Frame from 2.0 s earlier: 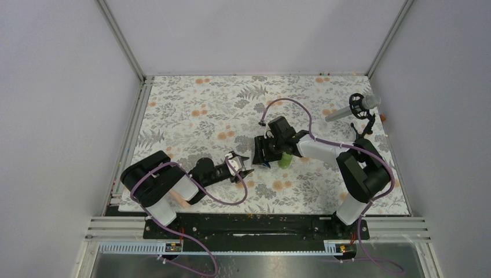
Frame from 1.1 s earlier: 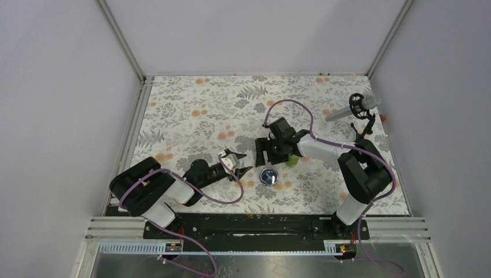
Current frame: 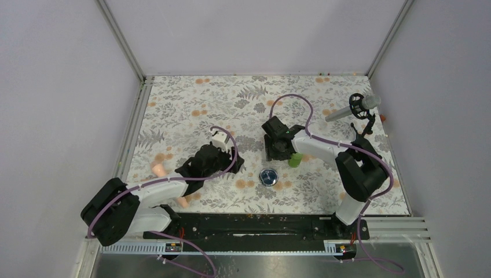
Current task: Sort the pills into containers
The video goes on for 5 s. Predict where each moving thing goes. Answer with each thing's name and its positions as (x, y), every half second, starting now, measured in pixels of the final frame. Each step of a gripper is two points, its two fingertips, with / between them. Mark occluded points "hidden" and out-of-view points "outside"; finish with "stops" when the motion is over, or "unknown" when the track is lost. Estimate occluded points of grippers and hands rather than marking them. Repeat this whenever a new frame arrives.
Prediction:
round blue pill container: (269, 177) (267, 180) (265, 181) (263, 181) (251, 174) (241, 165) (242, 164) stops
robot's left gripper: (232, 156)/(244, 160) (244, 180)/(251, 182) (249, 184)/(254, 186) (243, 183)/(248, 183) (230, 170)/(235, 169) (220, 168)/(226, 166) (205, 169)/(212, 166) stops
robot's right gripper: (269, 160)/(280, 159) (275, 170)/(284, 169) (276, 181)/(285, 180) (272, 189)/(280, 187) (250, 183)/(257, 182) (238, 171)/(250, 169) (237, 169)/(251, 157) (237, 171)/(250, 157) (241, 165)/(258, 159) (235, 156)/(253, 154) (242, 149)/(253, 144)

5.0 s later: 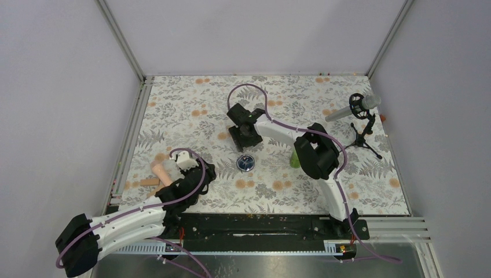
round blue pill container: (245, 163) (249, 169) (253, 181) (253, 182) (253, 182) (254, 181) (252, 179) (255, 150) (247, 143) stops
robot's left gripper: (204, 168)/(212, 165) (207, 168)/(215, 165) (210, 169)/(218, 166) (210, 168)/(218, 166) (210, 167)/(218, 164) (209, 168)/(217, 165) (211, 166)/(222, 164) (246, 158)/(254, 161) (253, 154)/(256, 156) (243, 151)/(247, 152) (243, 147)/(249, 149)
robot's right gripper: (242, 150)/(253, 145) (247, 160)/(259, 153) (257, 171)/(272, 164) (245, 174)/(266, 169) (244, 181)/(264, 177) (244, 182)/(264, 176) (244, 180)/(261, 177) (244, 139)/(256, 151) (241, 133)/(250, 148) stops

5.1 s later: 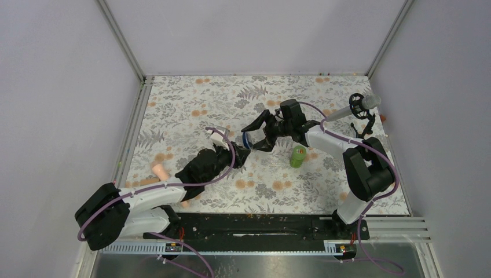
round blue pill container: (247, 141) (249, 141) (249, 141) (250, 141) (250, 141) (250, 142) (250, 144) (250, 148) (248, 153) (245, 158) (244, 160)
robot's left gripper: (243, 147)/(250, 149) (240, 146)/(251, 149) (240, 145)/(253, 149) (237, 144)/(251, 147) (236, 146)/(252, 147) (235, 146)/(254, 146) (241, 146)/(256, 146) (241, 150)/(255, 150) (241, 152)/(254, 154) (240, 158)/(252, 162) (234, 157)/(247, 159)
robot's right gripper: (242, 132)/(250, 147) (243, 132)/(251, 146) (244, 132)/(252, 147) (244, 133)/(253, 147) (245, 133)/(255, 147) (245, 135)/(255, 148) (241, 139)/(252, 152) (241, 143)/(252, 155) (240, 147)/(251, 158) (242, 152)/(256, 163) (248, 158)/(263, 165)

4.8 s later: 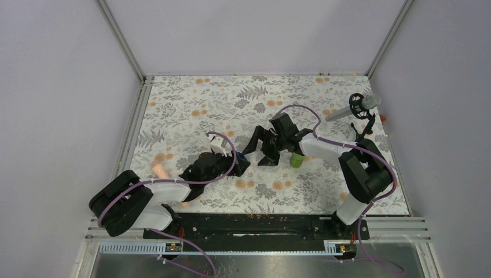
round blue pill container: (242, 160) (245, 162) (246, 166) (249, 167) (249, 168) (249, 168) (253, 176) (252, 182) (239, 184) stops
robot's left gripper: (236, 158)/(249, 161) (238, 157)/(249, 161) (251, 160)/(251, 160) (227, 154)/(231, 155) (198, 151)/(218, 147) (200, 155)/(217, 150) (203, 161)/(219, 157) (206, 163)/(221, 160) (201, 160)/(217, 155) (174, 137)/(195, 126) (165, 142)/(186, 131)
robot's right gripper: (243, 153)/(258, 163) (249, 157)/(264, 159) (252, 159)/(266, 157) (246, 169)/(264, 161) (244, 167)/(263, 159) (241, 157)/(257, 150) (256, 165)/(270, 159) (266, 180)/(278, 174) (244, 185)/(257, 181) (234, 181)/(247, 166) (231, 190)/(244, 173)

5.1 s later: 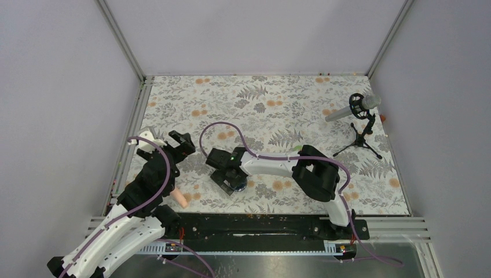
round blue pill container: (239, 183) (243, 175) (241, 147) (232, 140) (231, 140) (231, 140) (231, 140) (231, 140) (232, 138) (233, 139) (234, 144)
robot's left gripper: (166, 144)/(187, 133) (179, 146)/(200, 139) (219, 154)/(232, 155) (229, 152)/(235, 152) (223, 147)/(226, 147) (222, 147)/(226, 146) (223, 146)/(227, 145) (224, 143)/(228, 142) (225, 142)/(231, 141) (225, 142)/(236, 140) (227, 146)/(236, 144)
robot's right gripper: (232, 190)/(246, 174) (237, 179)/(253, 173) (231, 142)/(245, 151) (225, 133)/(236, 146) (225, 133)/(235, 146) (225, 133)/(235, 146) (225, 132)/(235, 145) (225, 133)/(236, 145) (226, 132)/(237, 144) (227, 132)/(238, 146) (227, 138)/(238, 151)

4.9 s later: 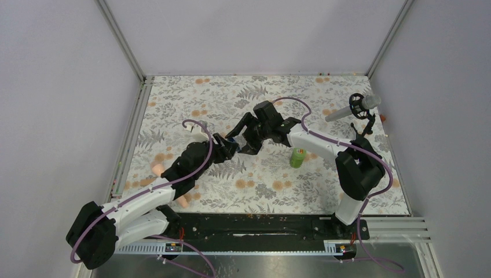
round blue pill container: (233, 144) (239, 149) (241, 151) (238, 154) (239, 156) (237, 156) (235, 150) (235, 154) stops
robot's left gripper: (227, 145)/(236, 143) (228, 152)/(232, 151) (223, 155)/(232, 152) (229, 152)/(236, 152) (235, 154)/(237, 154) (232, 155)/(235, 154) (231, 150)/(233, 149) (233, 154)/(235, 152) (234, 153)/(236, 152) (232, 152)/(234, 150) (230, 155)/(232, 154)
robot's right gripper: (227, 138)/(238, 151) (232, 144)/(243, 156) (233, 146)/(245, 159) (230, 148)/(241, 161) (230, 149)/(243, 163) (234, 148)/(250, 154) (238, 162)/(252, 152) (236, 159)/(250, 146) (234, 157)/(247, 144) (236, 153)/(249, 143) (244, 145)/(259, 141)

